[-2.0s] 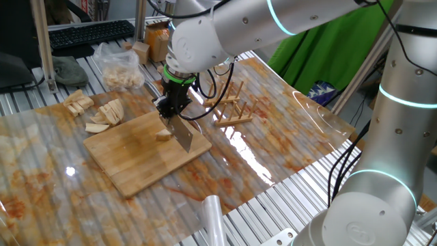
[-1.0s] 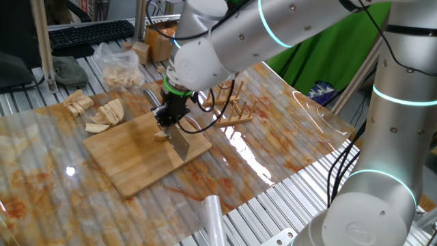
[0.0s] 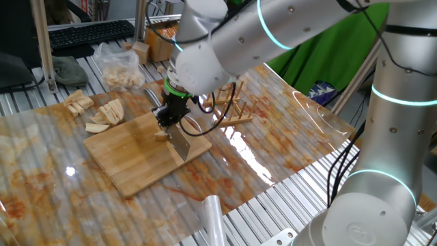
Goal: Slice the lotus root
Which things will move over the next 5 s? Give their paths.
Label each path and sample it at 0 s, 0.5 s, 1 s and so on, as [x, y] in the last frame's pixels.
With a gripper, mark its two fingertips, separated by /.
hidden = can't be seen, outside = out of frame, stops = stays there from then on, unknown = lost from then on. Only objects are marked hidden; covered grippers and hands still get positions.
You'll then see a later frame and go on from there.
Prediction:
wooden cutting board: [147, 150] [147, 150] [147, 150] [147, 150] [147, 150] [147, 150] [149, 148] [151, 146] [154, 143] [156, 141] [159, 138]
gripper: [165, 130]/[165, 130] [164, 131]/[164, 131] [164, 131]/[164, 131] [164, 131]/[164, 131] [165, 131]/[165, 131] [165, 129]/[166, 129] [165, 130]/[165, 130] [161, 130]/[161, 130] [163, 127]/[163, 127] [167, 120]/[167, 120] [175, 110]/[175, 110]

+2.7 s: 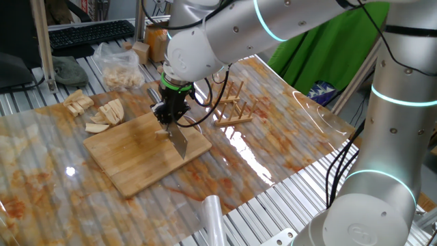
wooden cutting board: [147, 150] [150, 147] [152, 145] [155, 142] [157, 140] [160, 137] [162, 134] [165, 132] [167, 129] [170, 127] [172, 124]
gripper: [166, 129]/[166, 128] [162, 131]/[163, 131] [161, 130]/[161, 130] [163, 126]/[163, 126] [168, 118]/[168, 118] [176, 108]/[177, 108] [185, 101]/[185, 101] [191, 97]/[191, 97] [193, 95]/[193, 95] [188, 100]/[188, 99] [176, 114]/[176, 114]

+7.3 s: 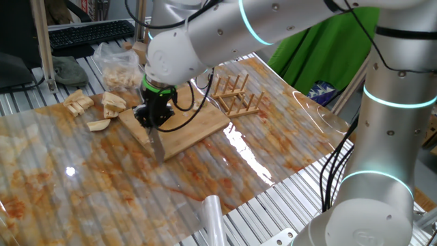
steel cleaver: [154, 134] [150, 136] [151, 136] [156, 132] [162, 126] [165, 124] [168, 120] [170, 117] [173, 117] [177, 119] [179, 120]
small lotus root piece: [150, 139] [150, 139] [155, 138] [162, 135] [170, 131] [174, 128] [177, 127] [180, 125] [182, 125] stops
gripper: [147, 133]/[148, 133] [145, 135]/[145, 135] [146, 134]/[146, 134] [153, 128]/[154, 128] [156, 124]/[157, 124] [160, 120]/[160, 119] [163, 116]/[163, 115] [164, 113]/[164, 113] [162, 116]/[163, 116] [170, 119]/[170, 119] [174, 122]/[174, 122]

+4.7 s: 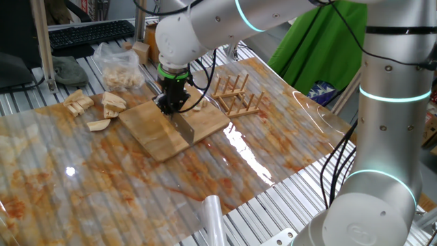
steel cleaver: [178, 120] [180, 120] [182, 121] [182, 121] [180, 121] [180, 121] [184, 118] [188, 116] [190, 117] [193, 121] [193, 122]
gripper: [170, 119]/[170, 119] [174, 122]/[174, 122] [179, 121]/[179, 121] [180, 120]/[181, 120] [180, 120]/[181, 120] [181, 119]/[181, 119] [182, 117]/[182, 117] [186, 116]/[186, 116] [189, 119]/[190, 119] [191, 123]/[191, 123] [191, 124]/[192, 125]

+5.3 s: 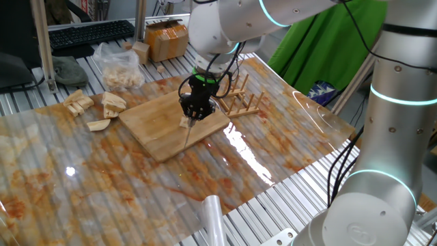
steel cleaver: [192, 123] [184, 122] [181, 121] [179, 120] [176, 119] [173, 117] [175, 114] [177, 111] [179, 110] [182, 108] [183, 107]
small lotus root piece: [185, 122] [181, 121] [179, 119] [178, 119] [177, 119] stops
gripper: [190, 125]/[191, 125] [184, 125]/[184, 125] [182, 122]/[182, 123] [180, 121]/[180, 122] [176, 119]/[176, 120] [175, 118]/[175, 118] [174, 115]/[175, 115] [173, 110]/[174, 110] [173, 107]/[173, 107] [173, 103]/[173, 103] [173, 103]/[173, 103]

